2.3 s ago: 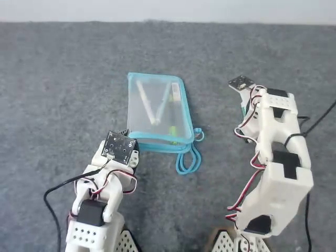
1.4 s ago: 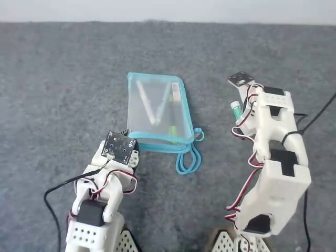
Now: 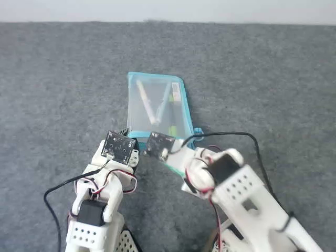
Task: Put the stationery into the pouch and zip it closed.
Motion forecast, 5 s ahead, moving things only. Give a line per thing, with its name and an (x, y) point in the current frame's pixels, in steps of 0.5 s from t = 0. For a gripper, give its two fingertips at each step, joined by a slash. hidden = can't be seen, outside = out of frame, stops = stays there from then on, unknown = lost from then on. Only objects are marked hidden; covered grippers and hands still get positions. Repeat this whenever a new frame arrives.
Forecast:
blue mesh zipper pouch: (159, 112) (159, 111) (151, 106) (155, 108) (156, 109) (155, 108) (153, 110) (142, 111) (139, 111) stops
green and white glue stick: (176, 170) hidden hidden (154, 103) (153, 103) (152, 103) (150, 103) (141, 103) (139, 103) stops
cream pen: (146, 102) (146, 101) (135, 98) (132, 101) (131, 101) (130, 101) (128, 101) (117, 103) (114, 103) stops
light blue pen: (163, 103) (162, 102) (150, 96) (149, 97) (149, 97) (149, 97) (147, 97) (138, 99) (136, 99) stops
green capped pen: (172, 119) hidden hidden hidden (172, 106) (171, 106) (169, 106) (160, 106) (158, 106) stops
white eraser: (176, 92) (174, 90) (157, 82) hidden (169, 84) (168, 84) (167, 87) (160, 91) stops
left gripper: (128, 129)/(131, 131) (135, 130)/(138, 132) (136, 130)/(139, 132) (139, 131)/(142, 133) (133, 130)/(136, 132) (130, 129)/(133, 131) (125, 127)/(128, 128) (107, 120)/(111, 121) (103, 119)/(107, 120) stops
right gripper: (180, 177)/(187, 168) (166, 131)/(174, 124) (162, 108)/(171, 102) (169, 101)/(180, 94) (187, 127)/(201, 118) (192, 139)/(216, 127) (191, 139)/(216, 124) (182, 140)/(209, 125) (173, 138)/(193, 116) (173, 143)/(189, 123) (175, 150)/(189, 134)

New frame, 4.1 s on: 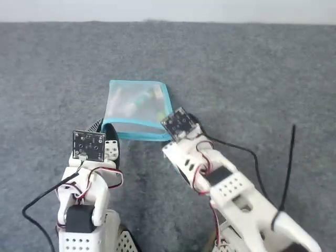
blue mesh zipper pouch: (139, 111) (139, 110) (139, 109) (139, 109) (139, 109) (139, 109) (139, 108) (154, 109) (166, 114) (162, 113) (154, 110)
green and white glue stick: (139, 103) (138, 103) (138, 102) (137, 101) (137, 101) (137, 101) (137, 101) (153, 100) (168, 109) (164, 108) (156, 104)
cream pen: (114, 103) (114, 102) (114, 101) (113, 101) (113, 101) (113, 101) (113, 101) (129, 100) (147, 102) (143, 101) (134, 99)
light blue pen: (136, 99) (136, 99) (135, 98) (134, 97) (134, 97) (134, 97) (134, 97) (150, 96) (166, 104) (163, 103) (154, 100)
green capped pen: (158, 106) (157, 106) (157, 105) (156, 104) (156, 104) (156, 104) (156, 104) hidden (188, 118) (182, 115) (174, 111)
white eraser: (158, 91) (157, 91) (157, 90) (156, 89) (156, 89) (156, 89) (157, 89) (171, 89) (192, 100) (189, 99) (179, 94)
left gripper: (103, 119)/(107, 120) (103, 118)/(107, 120) (103, 118)/(107, 119) (103, 118)/(107, 119) (103, 118)/(107, 119) (103, 118)/(107, 119) (103, 118)/(107, 119) (121, 121)/(125, 123) (126, 124)/(130, 126) (121, 124)/(125, 125) (116, 122)/(119, 124)
right gripper: (171, 138)/(190, 114) (173, 144)/(189, 125) (176, 151)/(189, 136) (178, 157)/(189, 147) (176, 155)/(185, 147) (176, 151)/(182, 146) (175, 144)/(180, 140) (163, 143)/(168, 139) (154, 158)/(159, 152) (160, 156)/(169, 142) (168, 149)/(182, 125)

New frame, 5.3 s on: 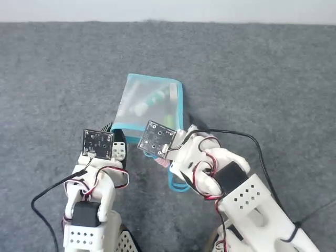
blue mesh zipper pouch: (150, 109) (149, 108) (148, 108) (149, 106) (151, 102) (159, 87) (165, 77) (156, 90) (151, 97) stops
green and white glue stick: (151, 102) (149, 102) (149, 101) hidden hidden hidden hidden hidden hidden (164, 97) (163, 97)
cream pen: (129, 98) (128, 97) (127, 97) (134, 96) (146, 94) hidden hidden hidden hidden (148, 87) (147, 87)
light blue pen: (149, 98) (147, 97) (146, 97) hidden hidden hidden hidden hidden hidden (154, 90) (153, 90)
white eraser: (173, 91) (171, 91) (171, 90) (172, 90) (174, 88) hidden hidden hidden hidden (174, 85) (173, 84)
left gripper: (112, 122)/(116, 123) (112, 122)/(116, 123) (112, 122)/(116, 123) (112, 121)/(119, 122) (110, 120)/(124, 121) (113, 124)/(129, 126) (136, 130)/(156, 138) (143, 131)/(166, 143) (144, 132)/(153, 137) (141, 131)/(147, 134) (128, 126)/(135, 129)
right gripper: (173, 144)/(190, 115) (172, 142)/(185, 118) (169, 134)/(180, 113) (170, 124)/(178, 110) (174, 115)/(178, 111) (179, 107)/(183, 103) (181, 105)/(185, 102) (175, 118)/(180, 113) (171, 128)/(176, 124) (177, 126)/(182, 122) (178, 124)/(183, 120)

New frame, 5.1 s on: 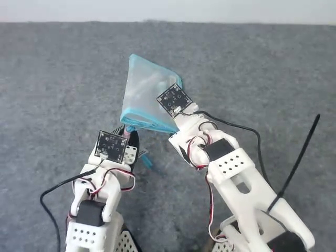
blue mesh zipper pouch: (152, 96) (152, 97) (165, 96) (177, 99) (158, 105) stops
green and white glue stick: (163, 97) (163, 96) (175, 95) (183, 96) (152, 103) stops
cream pen: (147, 87) (146, 87) (156, 86) (168, 87) (149, 91) stops
light blue pen: (153, 90) (152, 90) (162, 88) (174, 89) (156, 94) stops
white eraser: (173, 84) (173, 84) (184, 82) (199, 82) (187, 91) stops
left gripper: (125, 125)/(133, 128) (117, 124)/(125, 127) (118, 124)/(126, 127) (120, 124)/(127, 127) (111, 123)/(119, 124) (111, 123)/(118, 124) (91, 123)/(98, 121) (61, 124)/(68, 119) (60, 121)/(68, 119) (63, 120)/(71, 118) (66, 119)/(75, 118)
right gripper: (178, 124)/(183, 120) (178, 125)/(183, 121) (191, 122)/(196, 118) (214, 125)/(220, 122) (240, 137)/(250, 133) (221, 140)/(228, 137) (180, 136)/(185, 132) (155, 154)/(159, 150) (161, 159)/(165, 155) (191, 147)/(195, 144) (220, 135)/(225, 133)

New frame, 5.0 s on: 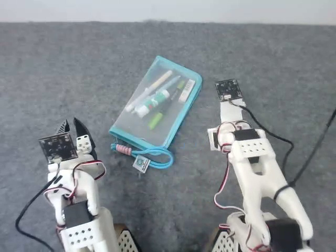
left gripper: (66, 119)/(75, 118) (74, 117)/(82, 116) (73, 117)/(81, 115) (71, 113)/(80, 111) (72, 114)/(80, 112) (76, 122)/(84, 120) (86, 144)/(93, 143) (93, 162)/(101, 161) stops
right gripper: (220, 135)/(225, 133) (220, 133)/(225, 131) (220, 130)/(225, 129) (222, 121)/(226, 121) (226, 114)/(230, 114) (237, 141)/(241, 141) (236, 159)/(240, 159) (236, 173)/(239, 173) stops

